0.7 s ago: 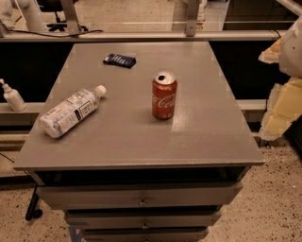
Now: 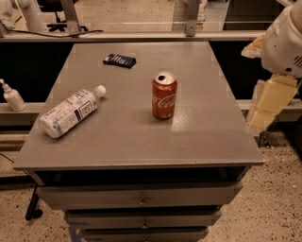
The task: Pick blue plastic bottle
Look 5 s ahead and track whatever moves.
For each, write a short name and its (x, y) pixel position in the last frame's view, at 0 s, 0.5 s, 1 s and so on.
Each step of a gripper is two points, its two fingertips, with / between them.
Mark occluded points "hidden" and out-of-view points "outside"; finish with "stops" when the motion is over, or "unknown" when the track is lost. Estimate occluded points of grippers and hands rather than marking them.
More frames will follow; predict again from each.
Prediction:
robot gripper: (251, 130)/(243, 53) (213, 126)/(198, 53) (177, 127)/(156, 54) (158, 123)/(136, 51) (150, 121)/(126, 51) (142, 119)/(117, 53) (133, 116)/(107, 54) (125, 117)/(98, 60) (121, 117)/(92, 65) (115, 118)/(85, 68) (105, 121)/(75, 72)

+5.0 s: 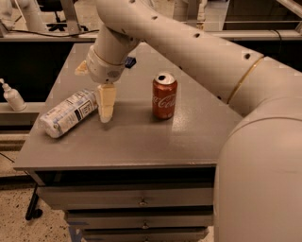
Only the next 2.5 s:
clear plastic bottle with blue-white label: (72, 112) (72, 112) (71, 112) (71, 108) (75, 95) (80, 78)
robot gripper: (105, 121)/(75, 72) (96, 122)/(69, 80) (85, 118)/(70, 95) (86, 113)/(73, 91) (90, 100)/(78, 78) (96, 84)/(83, 61)

